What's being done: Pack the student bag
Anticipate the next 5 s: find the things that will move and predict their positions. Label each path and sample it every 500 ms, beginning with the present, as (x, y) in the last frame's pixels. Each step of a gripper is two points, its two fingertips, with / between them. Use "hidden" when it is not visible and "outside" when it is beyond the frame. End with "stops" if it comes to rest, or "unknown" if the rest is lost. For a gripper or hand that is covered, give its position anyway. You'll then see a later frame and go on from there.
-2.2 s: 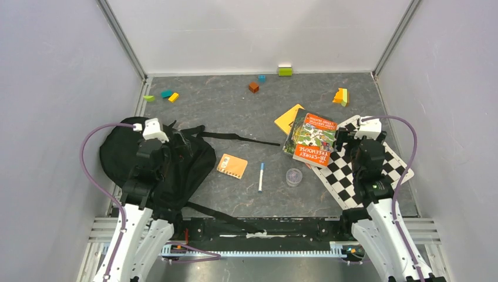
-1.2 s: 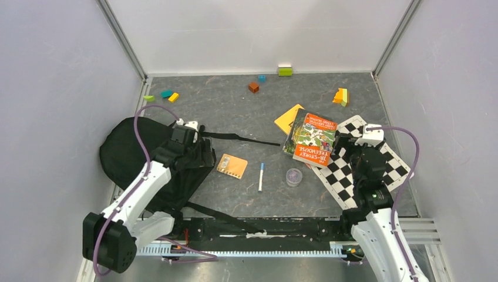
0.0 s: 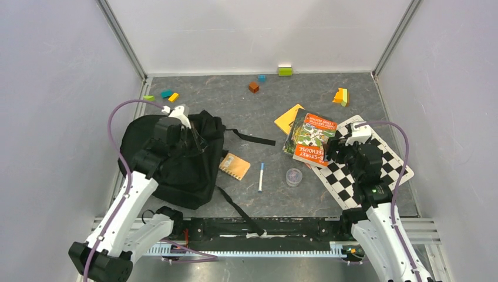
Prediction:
black backpack: (174, 158) (202, 158) (226, 162) (226, 163) (226, 164) (224, 164) (223, 164) (224, 162) (226, 155) (227, 150) (228, 150)
robot's left gripper: (207, 143)/(207, 143) (238, 138)/(238, 138) (236, 141)/(255, 137) (185, 138)/(206, 132) (211, 152)/(230, 153) (207, 159)/(228, 163) (207, 164)/(228, 167) (208, 166)/(228, 169) (176, 145)/(199, 142) (167, 154)/(187, 145) (189, 153)/(189, 153)
robot's right gripper: (323, 144)/(346, 141) (319, 147)/(340, 144) (317, 150)/(338, 146) (305, 149)/(324, 143) (268, 168)/(282, 158) (258, 174)/(271, 166) (263, 173)/(276, 166) (264, 171)/(269, 168) (264, 141)/(264, 141) stops

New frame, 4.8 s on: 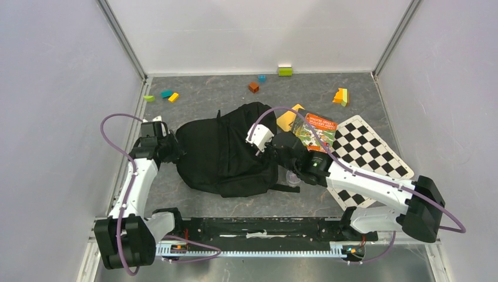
black backpack: (227, 152) (230, 144) (226, 156) (223, 156) (223, 156) (223, 156) (221, 150) (220, 140) stops
robot's left gripper: (181, 154)/(185, 152) (189, 154)/(189, 154) (198, 169)/(198, 169) (178, 160)/(197, 153) (176, 136)/(194, 128) (173, 140)/(192, 133) (175, 141)/(193, 133) (185, 137)/(201, 131) stops
robot's right gripper: (261, 145)/(261, 145) (258, 122)/(258, 122) (231, 113)/(246, 98) (249, 128)/(270, 116) (259, 177)/(278, 169) (251, 175)/(268, 170) (251, 178)/(261, 176) (252, 130)/(252, 130) (248, 132)/(267, 125) (241, 154)/(260, 148) (238, 148)/(258, 148)

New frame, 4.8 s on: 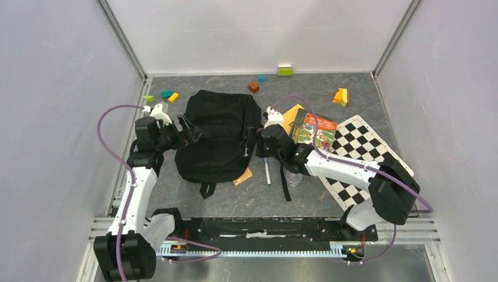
black backpack: (217, 137) (222, 133) (228, 129) (233, 132) (233, 133) (233, 133) (233, 131) (238, 115) (263, 123) stops
small orange spiral notebook: (239, 171) (249, 168) (260, 165) (264, 164) stops
white marker with blue cap: (267, 171) (272, 170) (277, 168) stops
robot's left gripper: (184, 136)/(201, 131) (184, 136)/(201, 131) (178, 135)/(196, 130) (187, 155)/(202, 147) (185, 145)/(201, 137) (173, 148)/(192, 141) (172, 147)/(192, 141) (189, 148)/(207, 146) (213, 166)/(229, 165) (221, 156)/(237, 157) (236, 159)/(246, 161)
robot's right gripper: (242, 146)/(261, 145) (236, 158)/(253, 158) (254, 139)/(254, 139) (262, 135)/(271, 128) (263, 159)/(280, 154) (251, 156)/(267, 156) (252, 150)/(255, 150) (261, 114)/(261, 114) (298, 135)/(298, 135) stops

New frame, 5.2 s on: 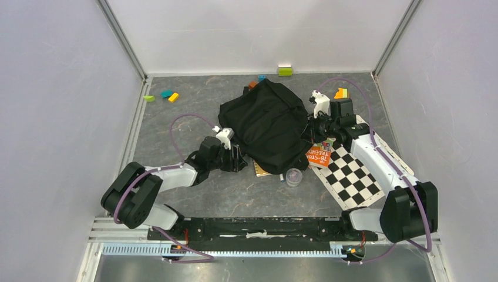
black backpack: (265, 125) (265, 125) (265, 126) (265, 128) (263, 133) (255, 137) (245, 144) (243, 145) (240, 147) stops
robot's left gripper: (237, 161)/(247, 163) (240, 158)/(248, 160) (247, 159)/(247, 159) (251, 162)/(251, 162) (258, 170)/(258, 170) (265, 174)/(265, 174) (249, 174)/(258, 174) (225, 185)/(240, 182) (227, 191)/(237, 187) (224, 195)/(234, 192) (214, 189)/(229, 183)
robot's right gripper: (302, 136)/(302, 136) (302, 137)/(302, 137) (301, 137)/(301, 137) (300, 140)/(300, 140) (293, 147)/(293, 147) (279, 155)/(279, 155) (273, 161)/(280, 159) (266, 168)/(282, 156) (260, 186)/(275, 172) (262, 186)/(279, 172) (234, 173)/(248, 159)

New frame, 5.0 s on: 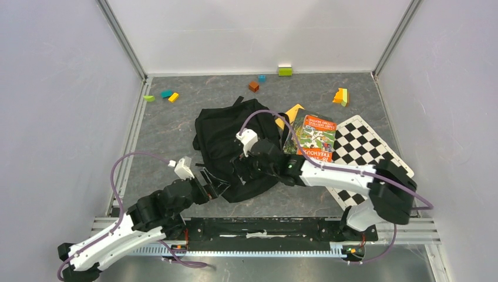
robot's left gripper: (214, 189)/(229, 183) (215, 190)/(223, 186) (220, 192)/(221, 191) (222, 191)/(222, 191) (217, 189)/(228, 185) (222, 186)/(224, 185) (221, 183)/(221, 183) (214, 183)/(214, 183) (213, 173)/(234, 174) (244, 170)/(262, 177) (244, 170)/(262, 178)
robot's right gripper: (233, 174)/(248, 160) (224, 188)/(235, 179) (225, 189)/(229, 187) (229, 185)/(229, 185) (238, 181)/(238, 181) (242, 184)/(242, 184) (263, 173)/(263, 173) (279, 152)/(279, 152) (266, 150)/(266, 150) (269, 156)/(269, 156) (271, 157)/(271, 157)

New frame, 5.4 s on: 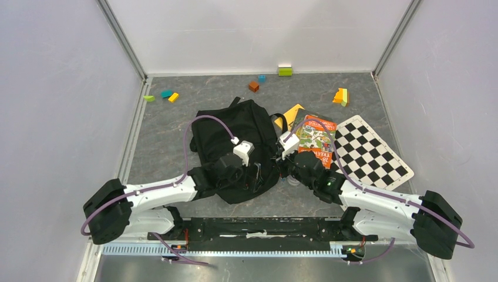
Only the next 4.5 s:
black backpack: (236, 150) (236, 150) (236, 151) (235, 156) (235, 161) (231, 174) (229, 182) (227, 178) (225, 173) (224, 170)
robot's left gripper: (245, 173)/(262, 181) (250, 175)/(266, 183) (252, 173)/(255, 175) (248, 171)/(248, 171) (242, 169)/(242, 169) (249, 167)/(249, 167) (253, 174)/(253, 174) (251, 176)/(251, 176) (230, 151)/(230, 151) (221, 149)/(221, 149)
robot's right gripper: (271, 158)/(271, 158) (272, 159)/(272, 159) (273, 160)/(273, 160) (277, 146)/(277, 146) (277, 144)/(277, 144) (263, 132)/(263, 132) (243, 136)/(243, 136) (239, 138)/(241, 136) (286, 119)/(308, 113) (325, 149)/(346, 151)

